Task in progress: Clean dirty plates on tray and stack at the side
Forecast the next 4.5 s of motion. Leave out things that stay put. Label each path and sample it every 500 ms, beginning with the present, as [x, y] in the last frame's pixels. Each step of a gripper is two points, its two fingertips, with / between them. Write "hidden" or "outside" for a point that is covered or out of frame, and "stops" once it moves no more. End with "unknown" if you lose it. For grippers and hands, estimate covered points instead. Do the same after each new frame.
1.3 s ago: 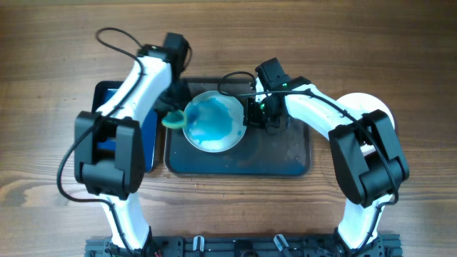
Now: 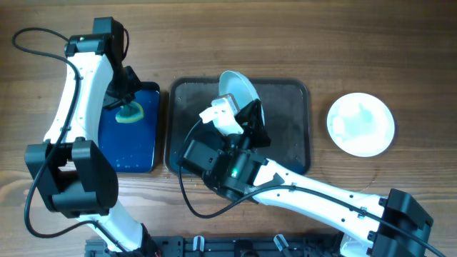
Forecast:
white plate with blue liquid: [241, 102] [294, 96] [326, 105] [352, 119] [362, 124] stops
green sponge: [129, 113] [129, 113] [133, 120] [137, 129] stops
robot's left gripper: [125, 103]/[125, 103] [125, 104]/[125, 104] [134, 121]/[134, 121] [129, 114]/[129, 114] [107, 99]/[144, 88] [106, 96]/[144, 83] [106, 96]/[144, 83] [106, 96]/[144, 83] [107, 123]/[145, 118] [123, 136]/[161, 137]
robot's right gripper: [257, 101]/[257, 101] [293, 94]/[293, 94] [385, 133]/[388, 136] [330, 99]/[352, 107] [324, 87]/[360, 92] [357, 97]/[402, 102] [323, 133]/[359, 129] stops

